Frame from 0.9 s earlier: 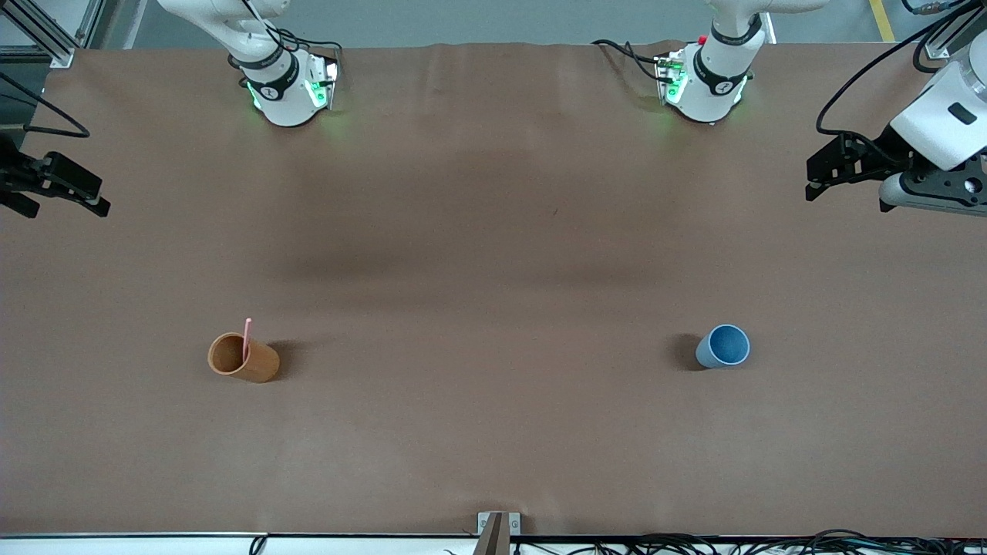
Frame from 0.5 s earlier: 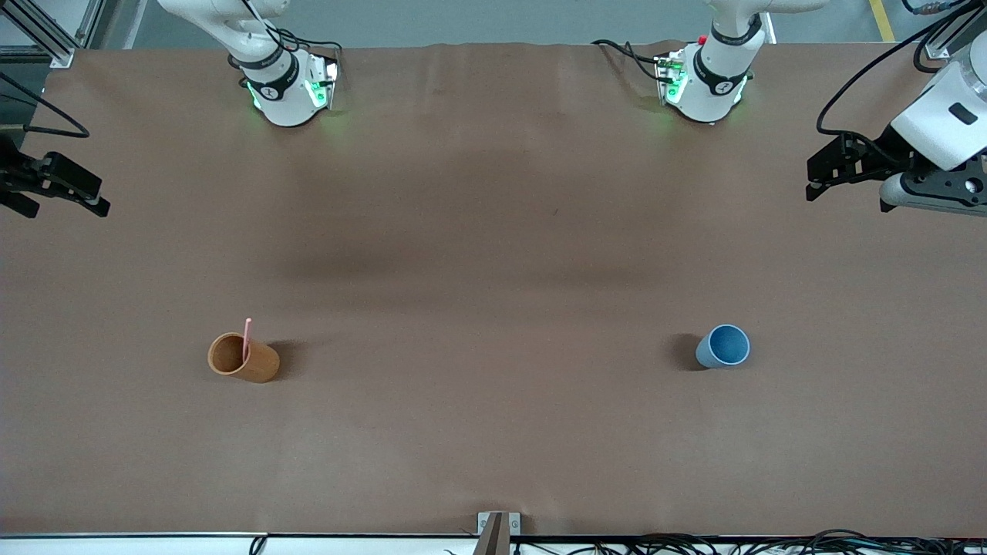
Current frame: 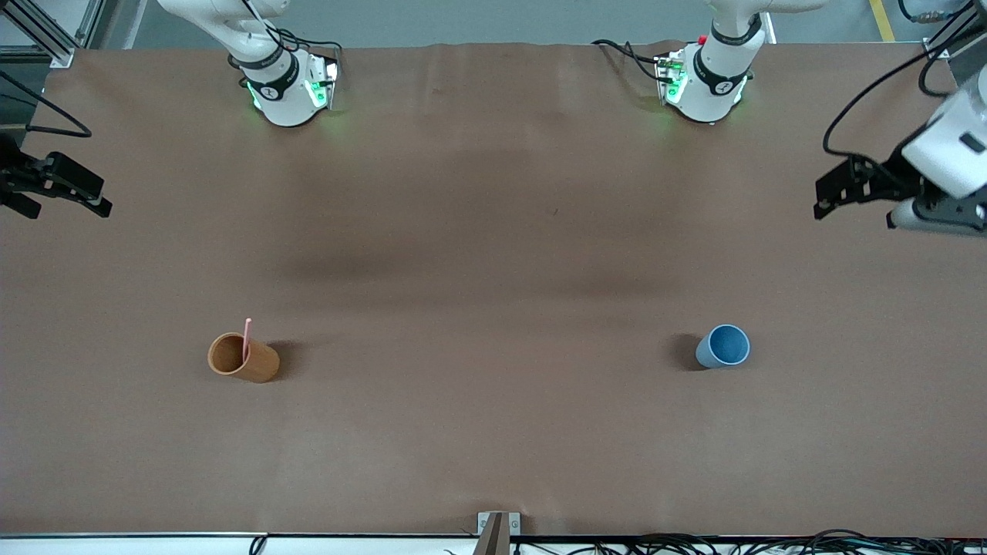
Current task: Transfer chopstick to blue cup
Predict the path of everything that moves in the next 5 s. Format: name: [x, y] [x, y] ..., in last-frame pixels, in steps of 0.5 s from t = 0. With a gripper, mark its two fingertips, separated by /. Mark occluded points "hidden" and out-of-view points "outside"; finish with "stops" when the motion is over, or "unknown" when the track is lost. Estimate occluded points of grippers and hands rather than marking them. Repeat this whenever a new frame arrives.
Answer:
pink chopstick: [247, 345] [247, 345] [247, 345] [247, 345] [247, 345] [247, 345] [245, 345] [244, 344] [250, 340] [289, 320] [329, 299]
blue cup: [723, 347] [723, 347] [723, 347] [723, 347] [721, 356] [656, 339] [603, 330] [554, 322] [515, 316] stops
robot's left gripper: [817, 216]/[883, 224] [758, 313]/[810, 319] [726, 348]/[771, 352] [723, 357]/[752, 359] [735, 361]/[738, 362] [679, 343]/[682, 343] [569, 312]/[571, 311] [524, 305]/[527, 304] [531, 312]/[533, 312] [527, 314]/[529, 314] [527, 322]/[555, 313]
robot's right gripper: [42, 213]/[107, 212] [116, 260]/[173, 258] [185, 312]/[230, 311] [223, 323]/[255, 321] [228, 329]/[249, 326] [230, 328]/[247, 326] [237, 320]/[252, 320] [230, 323]/[240, 323] [217, 321]/[222, 321] [158, 275]/[164, 276] [208, 257]/[214, 258]

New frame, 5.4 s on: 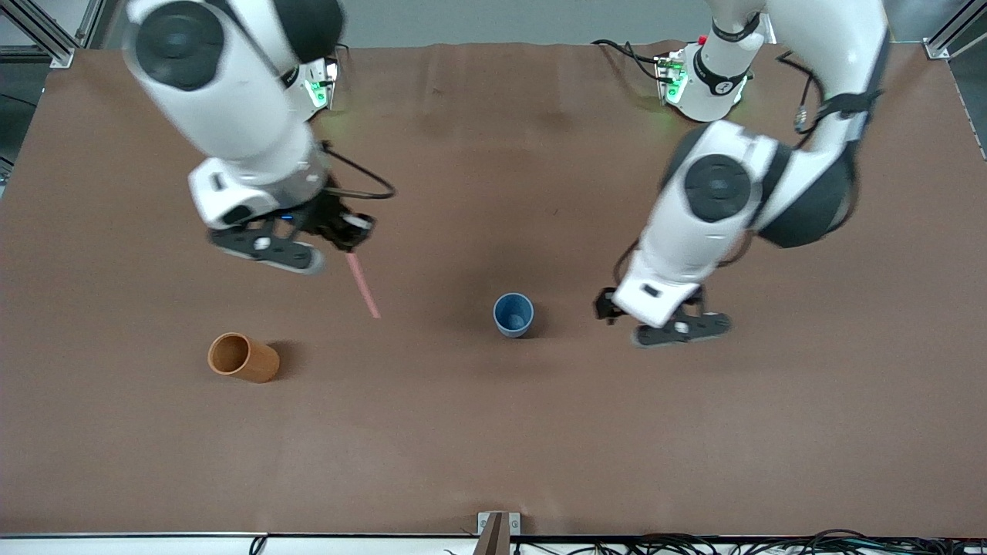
pink chopstick: [362, 282] [407, 285] [451, 288] [495, 291] [499, 300] [509, 306] [503, 290] stops
robot's left gripper: [612, 318]/[664, 311] [736, 279]/[797, 288] [801, 202]/[871, 213] stops
robot's right gripper: [347, 245]/[353, 246] [458, 257]/[464, 259] [483, 260]/[488, 261] [487, 261]/[492, 263] [488, 273]/[496, 276] [457, 280]/[497, 296] [272, 283]/[321, 302] [87, 261]/[139, 276] [35, 191]/[100, 201] [44, 172]/[112, 177] [34, 195]/[105, 195]

